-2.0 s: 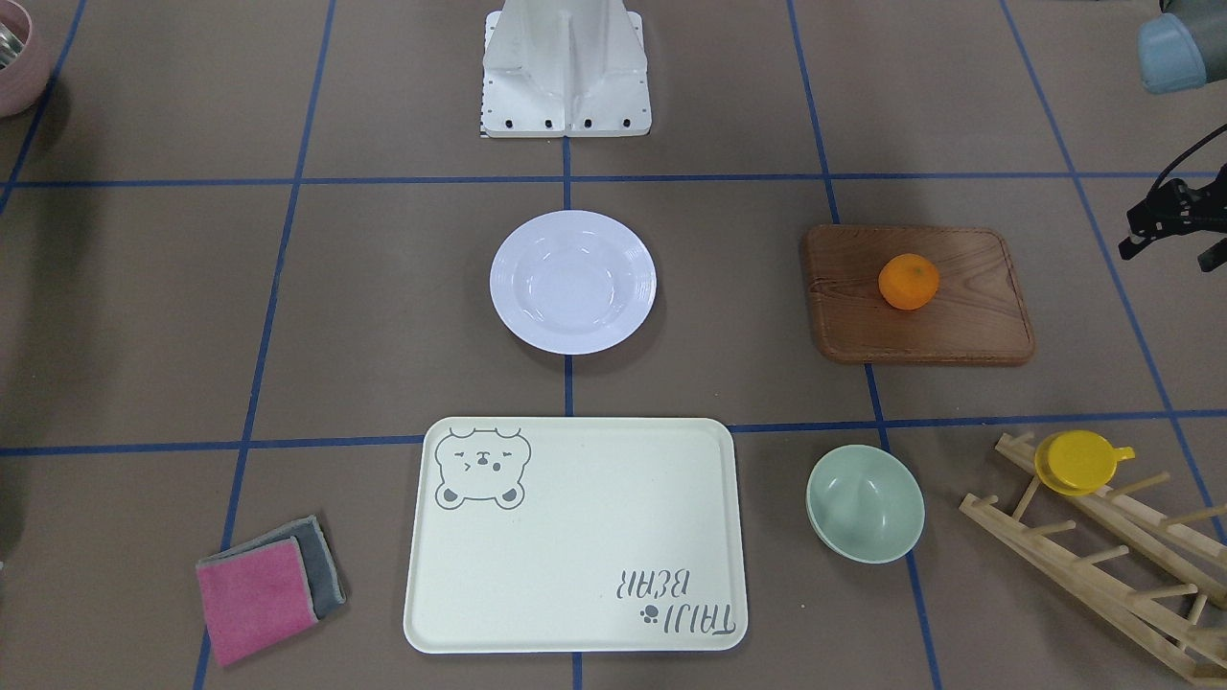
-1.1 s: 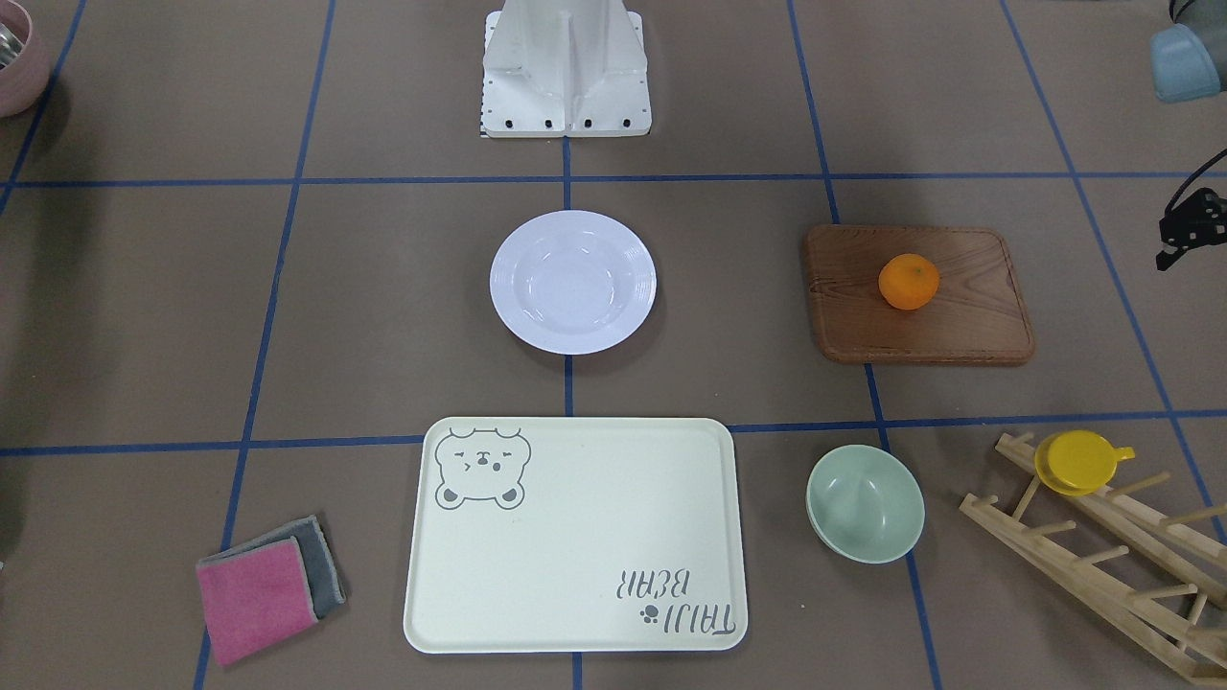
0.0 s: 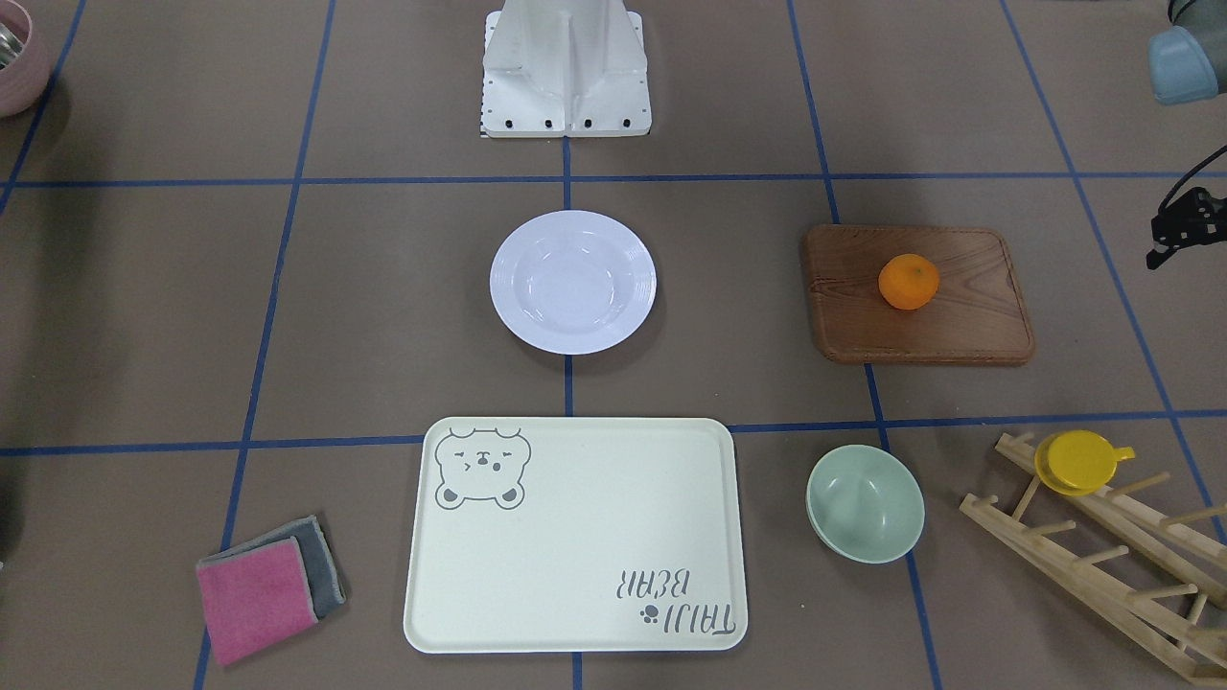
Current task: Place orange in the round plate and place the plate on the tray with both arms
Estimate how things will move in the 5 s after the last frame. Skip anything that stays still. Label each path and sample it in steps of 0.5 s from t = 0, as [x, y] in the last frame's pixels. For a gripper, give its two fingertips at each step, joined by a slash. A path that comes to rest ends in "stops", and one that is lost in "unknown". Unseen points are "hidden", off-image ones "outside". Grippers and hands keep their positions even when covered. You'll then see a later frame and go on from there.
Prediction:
orange: [909, 282] [909, 282] [909, 282] [909, 282] [909, 282] [909, 282] [907, 282] [905, 282] [894, 279] [876, 275] [725, 248]
robot's left gripper: outside/[1152, 264] [1194, 288]/[1117, 266] [1133, 285]/[1062, 261] [1015, 282]/[947, 265] [938, 275]/[873, 261] [956, 274]/[890, 261] [937, 284]/[873, 271] [937, 288]/[873, 275] [936, 290]/[874, 277] [895, 285]/[845, 272] [749, 259]/[695, 249]
robot's right gripper: outside outside outside outside outside outside outside outside outside outside [14, 297]/outside

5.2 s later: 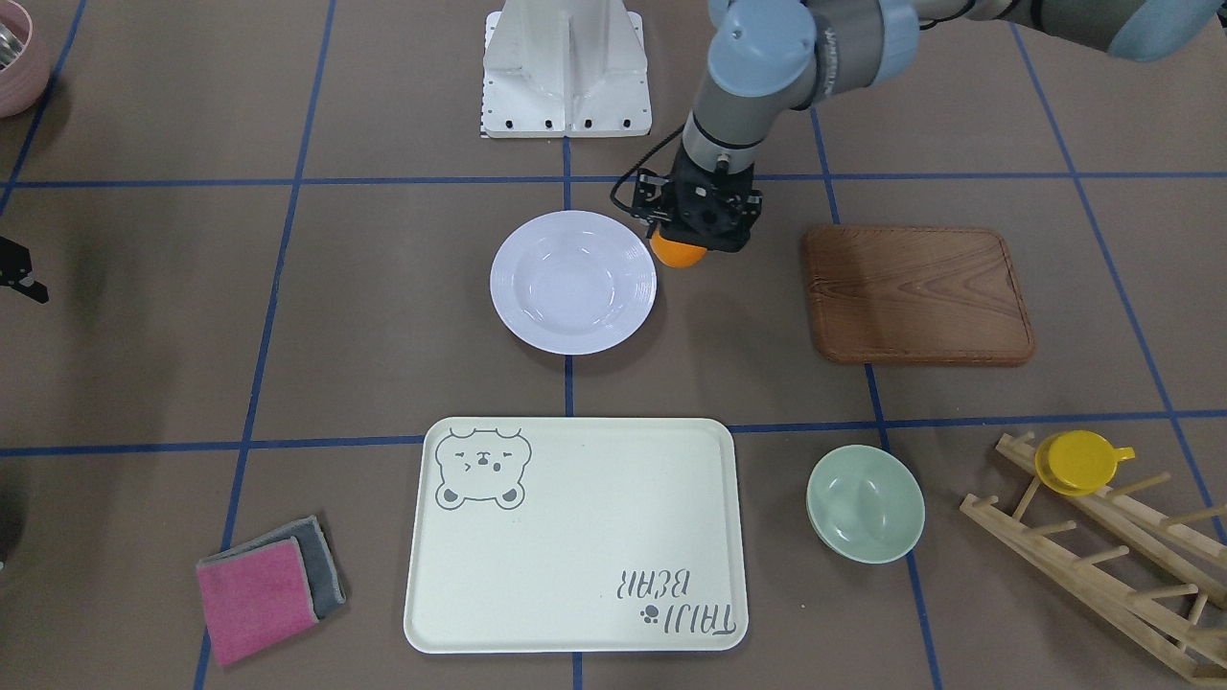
orange: [679, 240] [625, 249] [576, 258] [568, 266] stops
robot's left gripper: [708, 248]/[654, 237] [627, 259]/[575, 249] [603, 265]/[553, 255] [590, 273]/[540, 264] [592, 282]/[543, 274] [638, 274]/[573, 261] [754, 266]/[685, 251] [862, 286]/[788, 271] [912, 298]/[836, 282] [926, 303]/[848, 287] [985, 313]/[904, 291]
robot's right gripper: [35, 298]/outside [70, 298]/outside [79, 299]/[6, 341] [83, 300]/[10, 341] [84, 300]/[12, 342] [107, 301]/[35, 342] [221, 311]/[149, 346] [430, 304]/[364, 321] [510, 276]/[461, 293] [483, 271]/[450, 292] [479, 261]/[458, 280]

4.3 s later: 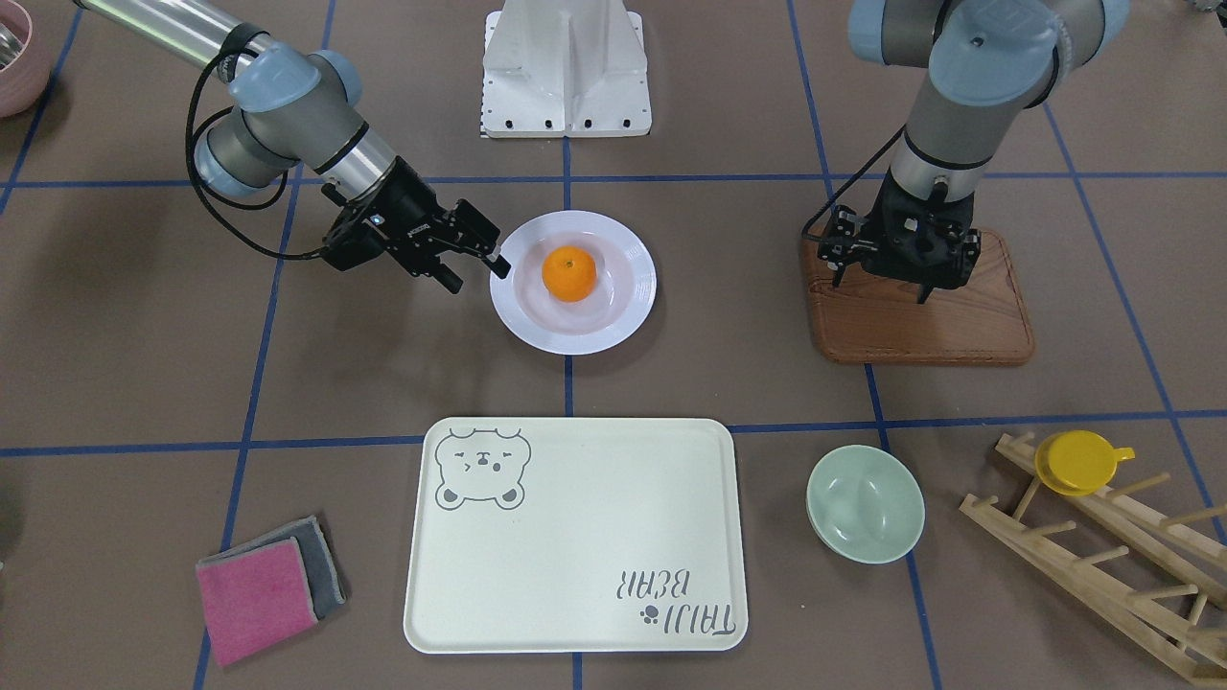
orange: [569, 272] [569, 272] [569, 272] [570, 272] [570, 272] [571, 272] [576, 323] [585, 412] [594, 501] [596, 537] [593, 538]
white round plate: [573, 282] [573, 282] [573, 282] [573, 282] [574, 281] [575, 280] [578, 325] [582, 402] [587, 480] [587, 513] [584, 515]
robot's left gripper: [920, 301]/[843, 286] [961, 310]/[881, 290] [1035, 322]/[952, 296] [1064, 326]/[982, 299] [1095, 332]/[1013, 305] [1102, 333]/[1019, 306] stops
robot's right gripper: [491, 271]/[452, 289] [479, 268]/[454, 287] [485, 250]/[469, 270] [500, 254]/[484, 270] [513, 259]/[498, 275] [515, 269]/[511, 273] [519, 272]/[519, 273] [504, 311]/[504, 312] [530, 421]/[530, 421] [530, 470]/[530, 469] [532, 463]/[530, 460]

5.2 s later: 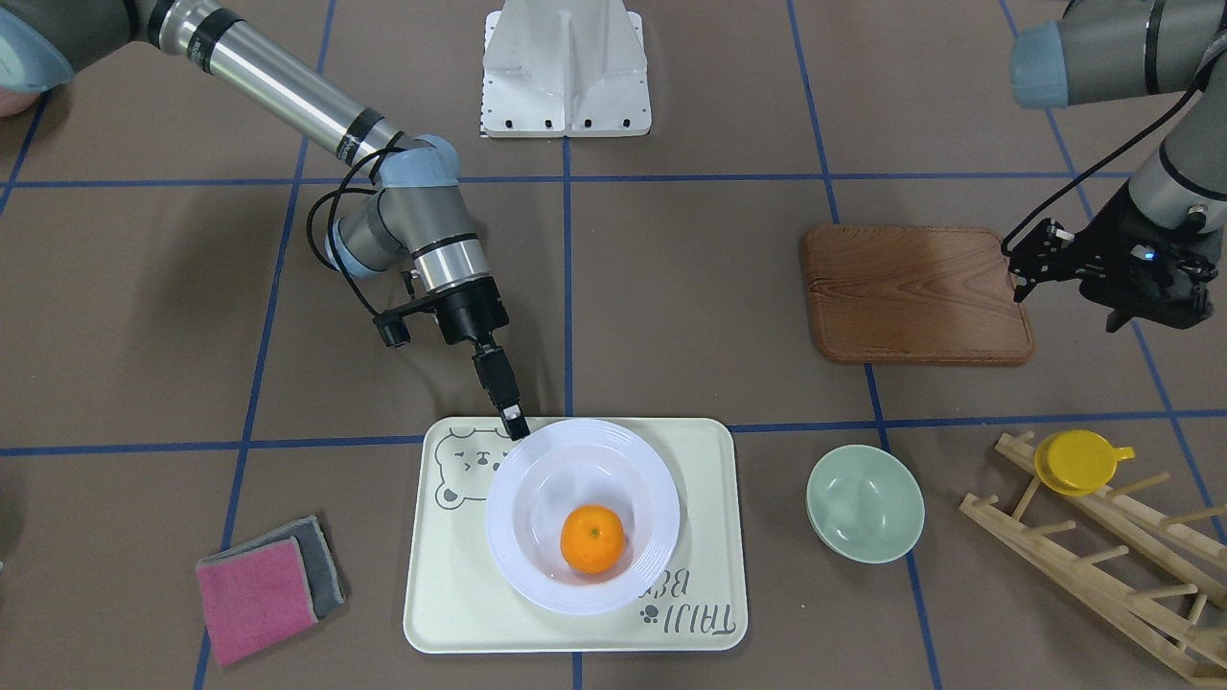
robot's left gripper: [1106, 325]/[1021, 298] [1109, 321]/[1024, 294] [1140, 293]/[1057, 260] [1192, 282]/[1108, 245] [1207, 283]/[1124, 247] [1215, 292]/[1131, 258] outside/[1181, 266] outside/[1204, 273] outside/[1219, 276] outside outside
robot's right gripper: [526, 446]/[522, 442] [498, 374]/[486, 376] [466, 371]/[420, 389] [272, 392]/[211, 425] [63, 365]/outside outside outside outside outside stops

